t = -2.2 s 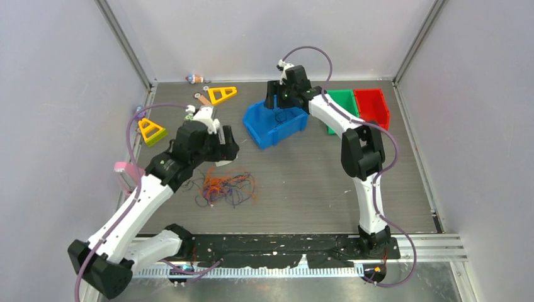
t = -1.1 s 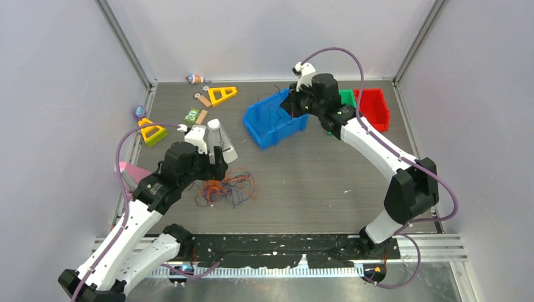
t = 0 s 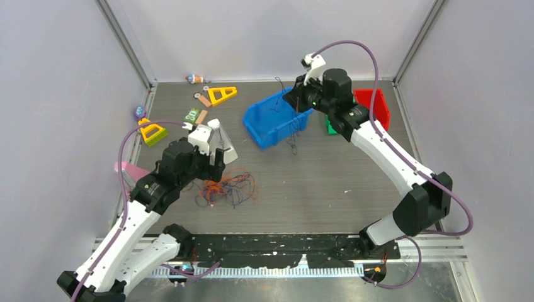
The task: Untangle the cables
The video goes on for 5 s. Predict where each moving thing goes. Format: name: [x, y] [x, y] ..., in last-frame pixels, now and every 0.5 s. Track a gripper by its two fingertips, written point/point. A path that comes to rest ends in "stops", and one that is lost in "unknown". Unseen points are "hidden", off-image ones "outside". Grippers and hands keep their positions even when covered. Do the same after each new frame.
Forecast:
black cable: [289, 115] [280, 74] [273, 96] [271, 117] [270, 122] stops
robot's left gripper: [202, 157]/[225, 164] [202, 157]/[224, 164] [201, 157]/[224, 164] [201, 157]/[223, 164] [201, 157]/[224, 165] [198, 162]/[224, 169] [194, 174]/[220, 172] [188, 179]/[212, 172] [184, 182]/[208, 173] [193, 189]/[213, 181] [208, 181]/[211, 180]
robot's right gripper: [284, 97]/[284, 97] [276, 57]/[277, 56] [267, 90]/[268, 90] [277, 117]/[277, 116] [273, 111]/[288, 109] [288, 133]/[306, 128] [277, 174]/[292, 164] [253, 190]/[267, 178] [238, 184]/[252, 174] [253, 182]/[253, 182] [264, 183]/[265, 182]

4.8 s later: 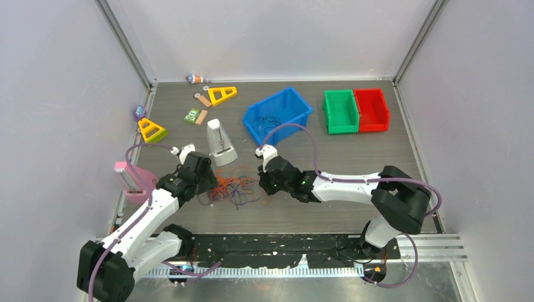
black cable: [224, 188] [236, 188] [245, 186] [248, 188] [247, 192] [246, 194] [246, 194] [246, 194] [246, 194] [246, 193] [264, 175]
orange cable: [223, 185] [230, 183] [243, 183] [250, 185] [250, 190] [249, 192] [248, 193] [247, 191] [247, 190] [248, 189] [271, 173]
orange cable: [237, 186] [245, 183] [258, 181] [262, 184] [263, 188] [261, 190] [261, 191] [259, 190] [259, 189] [259, 188] [281, 177]
purple cable: [232, 192] [241, 192] [253, 189] [259, 191] [259, 195] [257, 197] [257, 198] [257, 197] [257, 197] [258, 196] [273, 187]
robot's left gripper: [200, 186]/[213, 180] [215, 179]/[216, 179] [230, 180]/[230, 180] [244, 181]/[245, 181] [249, 178]/[252, 179] [226, 169]/[248, 172] [218, 174]/[238, 173] [220, 181]/[234, 180] [220, 189]/[230, 189] [220, 193]/[231, 193] [221, 179]/[221, 179]
robot's right gripper: [260, 184]/[261, 183] [275, 182]/[276, 182] [288, 172]/[289, 172] [286, 176]/[300, 170] [285, 175]/[301, 167] [275, 178]/[290, 168] [258, 181]/[269, 171] [259, 180]/[260, 179] [262, 179]/[262, 178] [262, 178]/[263, 177] [283, 165]/[284, 164]

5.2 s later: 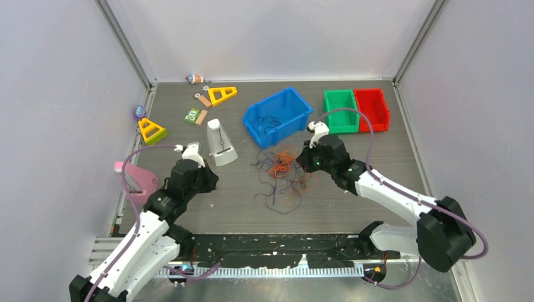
black cable: [272, 168] [271, 167] [267, 168] [265, 169] [263, 170] [258, 168] [239, 169] [215, 179] [232, 171] [238, 167] [238, 163]
orange cable: [280, 166] [276, 168] [269, 172] [266, 176] [265, 179] [261, 177] [263, 176] [279, 187] [294, 191] stops
orange cable: [290, 173] [288, 178] [283, 186] [281, 188] [279, 189] [295, 182] [323, 171] [332, 172] [317, 176] [318, 177] [325, 174]
purple cable: [279, 184] [277, 186] [271, 191] [267, 194] [263, 197] [273, 189] [287, 179] [281, 187] [264, 185] [262, 185] [259, 186]
robot's left gripper: [217, 177]/[218, 177] [229, 173]/[246, 175] [240, 163]/[257, 165] [248, 160]/[264, 157] [256, 164]/[258, 164] [234, 153]/[235, 153] [182, 162]/[183, 161] [149, 172]/[149, 172] [191, 155]/[191, 155] [206, 144]/[207, 144] [213, 133]/[213, 133]
robot's right gripper: [297, 160]/[298, 160] [299, 169]/[300, 168] [288, 182]/[289, 182] [280, 196]/[281, 196] [280, 195]/[281, 195] [310, 174]/[311, 174] [355, 165]/[355, 165] [377, 169]/[378, 169] [318, 165]/[339, 163] [274, 175]/[292, 159] [243, 178]/[257, 159]

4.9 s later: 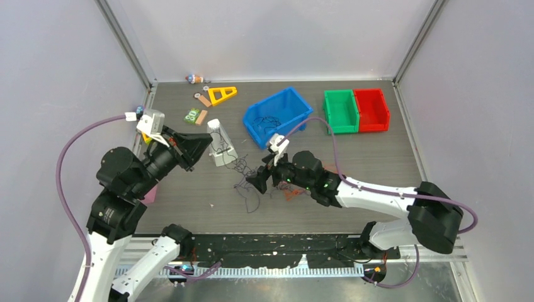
black cable: [239, 164] [236, 154] [281, 184] [287, 185] [287, 184] [285, 182] [265, 169] [225, 148] [238, 139] [243, 115] [260, 98]
orange cable: [292, 193] [292, 193] [302, 195] [307, 198] [310, 199] [309, 198] [305, 193] [290, 179] stops
orange cable: [325, 174] [325, 174] [334, 179] [324, 185] [320, 187] [319, 186] [317, 178] [316, 171] [315, 172] [317, 174] [318, 176]
purple cable: [259, 186] [259, 184] [291, 188] [297, 184] [299, 181] [301, 181] [305, 182] [306, 175] [307, 177] stops
robot's left gripper: [212, 135]/[213, 135] [202, 117]/[202, 118] [154, 118]/[155, 118] [226, 147]/[245, 151] [255, 171]/[271, 172] [273, 187]/[280, 186] [234, 153]/[235, 152] [210, 149]/[211, 149] [218, 129]/[218, 129] [231, 97]/[231, 97] [262, 72]/[262, 72]
robot's right gripper: [247, 178]/[262, 160] [246, 174]/[249, 171] [300, 177]/[302, 177] [298, 172]/[300, 171] [293, 170]/[294, 169] [293, 170]/[294, 169] [331, 167]/[333, 167] [330, 168]/[353, 172] [306, 170]/[327, 164] [304, 165]/[325, 159] [303, 155]/[325, 148]

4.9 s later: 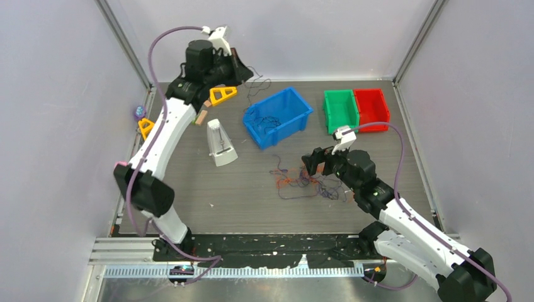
black cable: [257, 93] [271, 113] [278, 117] stops
orange cable: [290, 179] [290, 179] [290, 179] [286, 180] [281, 181] [279, 181] [282, 182] [278, 179] [263, 167] [236, 158] [231, 154]
orange cable: [318, 176] [318, 176] [318, 176] [314, 178] [309, 180] [307, 181] [309, 181] [314, 181] [329, 178] [334, 179] [333, 180]
purple cable: [308, 180] [308, 180] [308, 180] [303, 182] [298, 183] [294, 184] [296, 185] [297, 185] [301, 180] stops
robot's left gripper: [253, 73]/[254, 73] [266, 100]/[276, 101] [246, 117]/[269, 123] [238, 174]/[257, 185] [244, 174]/[261, 187] [253, 180]/[267, 191] [258, 172]/[272, 181] [272, 177]/[273, 178] [243, 159]/[243, 159] [198, 147]/[199, 147] [222, 139]/[222, 139]
robot's right gripper: [303, 157]/[324, 150] [306, 153]/[328, 146] [309, 167]/[332, 164] [308, 176]/[327, 173] [287, 186]/[302, 181] [288, 174]/[304, 169] [291, 173]/[307, 170] [292, 169]/[299, 168] [331, 164]/[333, 165] [343, 163]/[355, 167] [298, 171]/[314, 162]

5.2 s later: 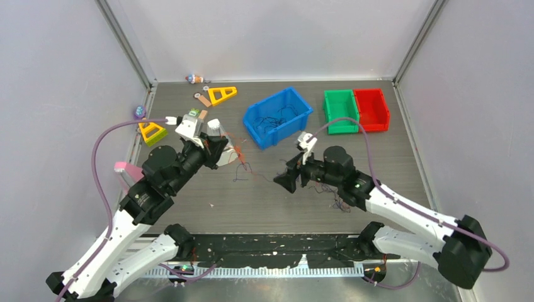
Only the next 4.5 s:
orange cable: [238, 154] [235, 154] [222, 152] [193, 146] [182, 144] [203, 151] [234, 162] [263, 171] [279, 140] [298, 106]
purple cable: [305, 180] [302, 180] [303, 178] [311, 179] [317, 181] stops
robot's left gripper: [227, 138]/[228, 138] [225, 138]/[226, 138] [217, 135]/[218, 135] [180, 135]/[181, 135] [158, 139]/[159, 139] [212, 135]/[212, 135] [244, 149]/[244, 150] [255, 154]/[255, 155] [253, 149]/[259, 155] [229, 141]/[250, 156]
robot's right gripper: [275, 178]/[286, 163] [248, 168]/[255, 154] [239, 162]/[239, 161] [271, 173]/[271, 172] [317, 175]/[325, 175] [294, 173]/[313, 163] [278, 172]/[289, 153] [253, 169]/[259, 151] [251, 161]/[252, 160] [279, 120]/[280, 119]

